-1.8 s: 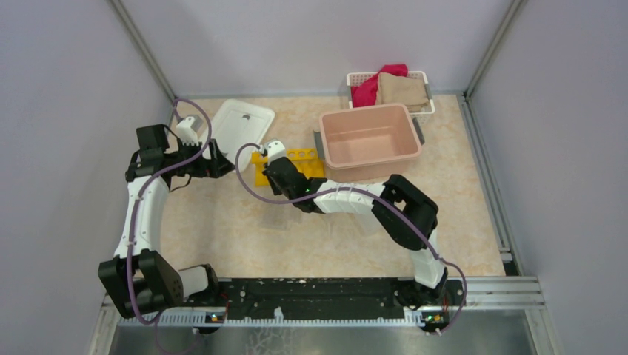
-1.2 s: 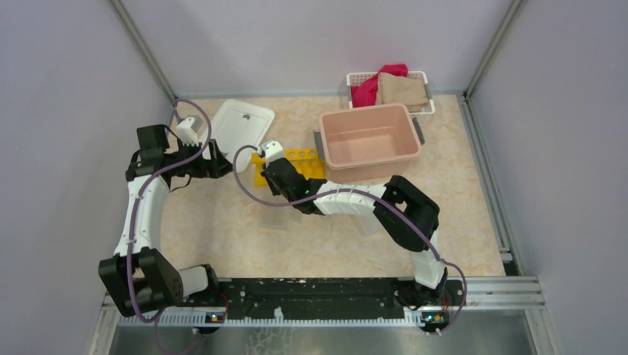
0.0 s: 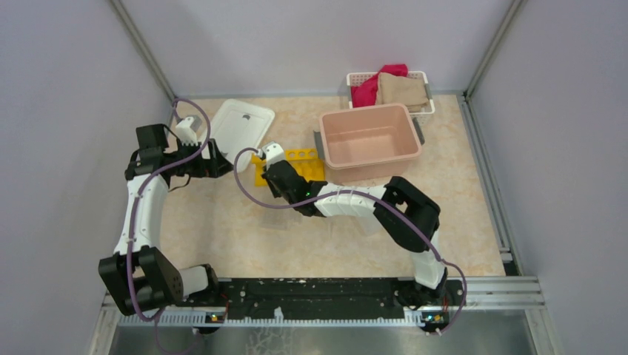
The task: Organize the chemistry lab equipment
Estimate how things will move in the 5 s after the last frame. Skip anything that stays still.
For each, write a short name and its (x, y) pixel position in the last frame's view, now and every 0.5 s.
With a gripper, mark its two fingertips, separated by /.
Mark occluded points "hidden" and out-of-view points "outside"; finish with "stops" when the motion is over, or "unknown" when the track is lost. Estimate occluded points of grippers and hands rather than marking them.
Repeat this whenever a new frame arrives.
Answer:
robot's right gripper: (271, 178)/(273, 178) (273, 179)/(274, 178) (273, 177)/(275, 177) (274, 177)/(276, 177) (276, 176)/(277, 176) (277, 182)/(279, 181) (277, 182)/(279, 181) (276, 188)/(284, 184) (279, 179)/(289, 175) (301, 202)/(307, 200) (309, 209)/(314, 208)

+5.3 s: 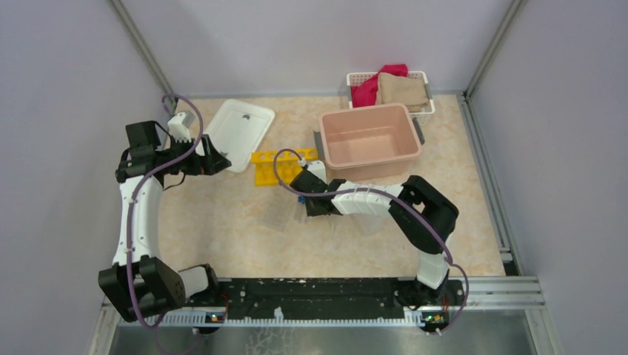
blue-capped test tube: (308, 212) (308, 212) (308, 212) (308, 212) (308, 211) (302, 190) (281, 164) (244, 153) (234, 152) (232, 155) (236, 158)
robot's left gripper: (210, 162)/(230, 162) (210, 162)/(230, 162) (209, 162)/(230, 162) (209, 161)/(230, 162) (209, 162)/(230, 163) (212, 160)/(232, 162) (223, 158)/(237, 165) (232, 163)/(242, 172) (240, 165)/(242, 167) (240, 167)/(241, 168) (242, 174)/(243, 176)
robot's right gripper: (312, 208)/(318, 207) (310, 205)/(315, 204) (309, 206)/(314, 205) (308, 207)/(313, 206) (308, 206)/(310, 205) (309, 192)/(310, 191) (274, 153)/(275, 152) (241, 149)/(242, 148) (232, 146)/(233, 146) (224, 145)/(232, 143) (230, 151)/(240, 150)

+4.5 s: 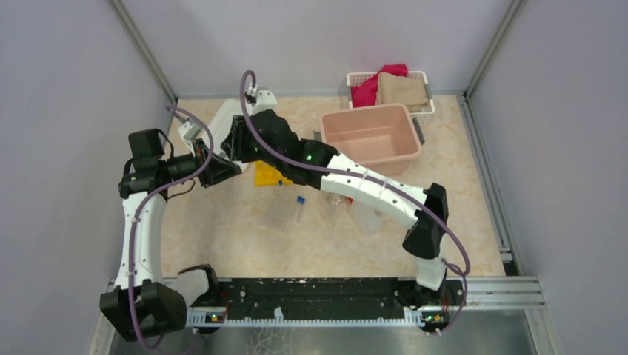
robot's left gripper: (240, 168)/(241, 169) (242, 174)/(243, 177) (241, 171)/(246, 180) (229, 165)/(245, 172) (226, 169)/(244, 171) (224, 169)/(242, 170) (225, 169)/(242, 170) (225, 169)/(242, 170) (223, 165)/(240, 166) stops
robot's right gripper: (223, 144)/(233, 143) (231, 152)/(240, 151) (238, 156)/(239, 156) (281, 177)/(282, 177) (272, 180)/(273, 179) (268, 182)/(269, 182) (273, 188)/(274, 188) (273, 189)/(274, 188) (276, 193)/(277, 193) (275, 195)/(278, 193) (272, 192)/(278, 188)

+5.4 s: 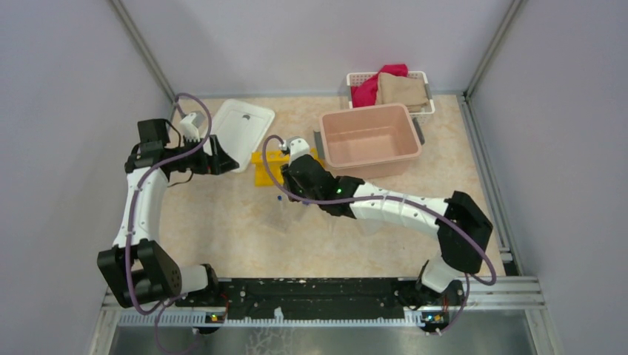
blue-capped test tube: (302, 211) (302, 211) (302, 211) (302, 211) (303, 200) (304, 182) (289, 163) (247, 154) stops
robot's left gripper: (220, 163)/(238, 164) (220, 163)/(238, 164) (218, 161)/(236, 162) (218, 160)/(236, 162) (217, 160)/(235, 161) (218, 156)/(235, 158) (229, 156)/(241, 163) (245, 164)/(252, 171) (249, 166)/(249, 166) (249, 170)/(249, 170) (250, 173)/(250, 174)
robot's right gripper: (285, 185)/(290, 183) (303, 208)/(306, 207) (305, 207)/(310, 207) (307, 204)/(311, 204) (311, 201)/(316, 200) (317, 194)/(318, 194) (288, 151)/(289, 151) (246, 148)/(247, 148) (240, 147)/(241, 147) (237, 140)/(247, 139) (239, 156)/(246, 154)

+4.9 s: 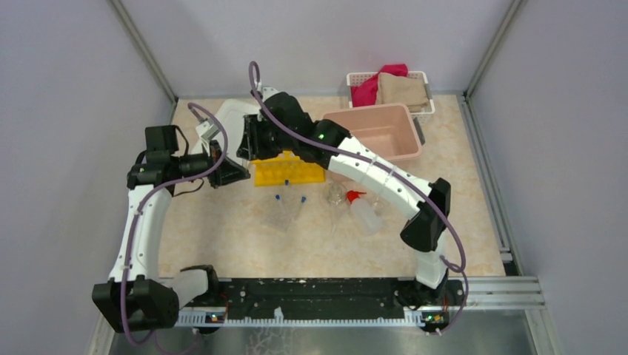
robot's left gripper: (250, 173)/(250, 173) (251, 176)/(251, 176) (233, 164)/(250, 172) (220, 168)/(239, 169) (218, 170)/(237, 170) (218, 170)/(236, 169) (217, 170)/(235, 169) (216, 170)/(234, 169) (215, 170)/(233, 168) (215, 168)/(233, 167) (214, 164)/(232, 163)
robot's right gripper: (238, 154)/(246, 152) (242, 160)/(245, 159) (277, 176)/(279, 175) (266, 201)/(268, 199) (261, 200)/(264, 198) (268, 206)/(270, 204) (267, 206)/(269, 204) (266, 206)/(268, 205) (267, 208)/(269, 206) (270, 213)/(272, 211) (267, 214)/(274, 209)

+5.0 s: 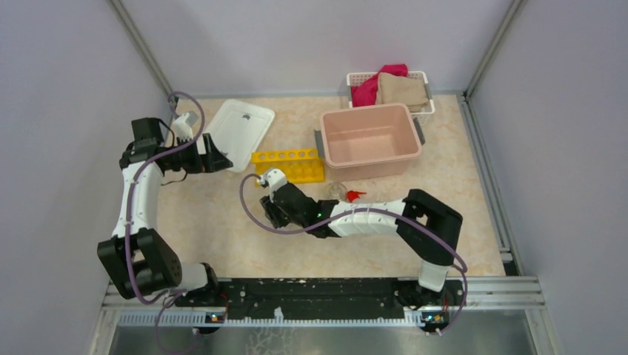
blue-capped test tube: hidden hidden (299, 209) (299, 209) (299, 208) (298, 208) (306, 208) (311, 203) (302, 185) (272, 161) (264, 159)
robot's left gripper: (214, 164)/(232, 163) (213, 161)/(231, 161) (213, 161)/(231, 161) (212, 161)/(230, 160) (211, 161)/(229, 160) (210, 159)/(228, 158) (211, 158)/(229, 157) (210, 155)/(228, 155) (221, 149)/(237, 155) (259, 163)/(268, 172) (265, 167)/(268, 169)
robot's right gripper: (266, 214)/(274, 208) (283, 202)/(287, 200) (303, 199)/(306, 199) (298, 204)/(305, 203) (298, 200)/(306, 199) (300, 198)/(306, 197) (305, 197)/(310, 196) (310, 198)/(311, 198) (301, 160)/(302, 160) (266, 142)/(267, 142) (256, 145)/(257, 145)

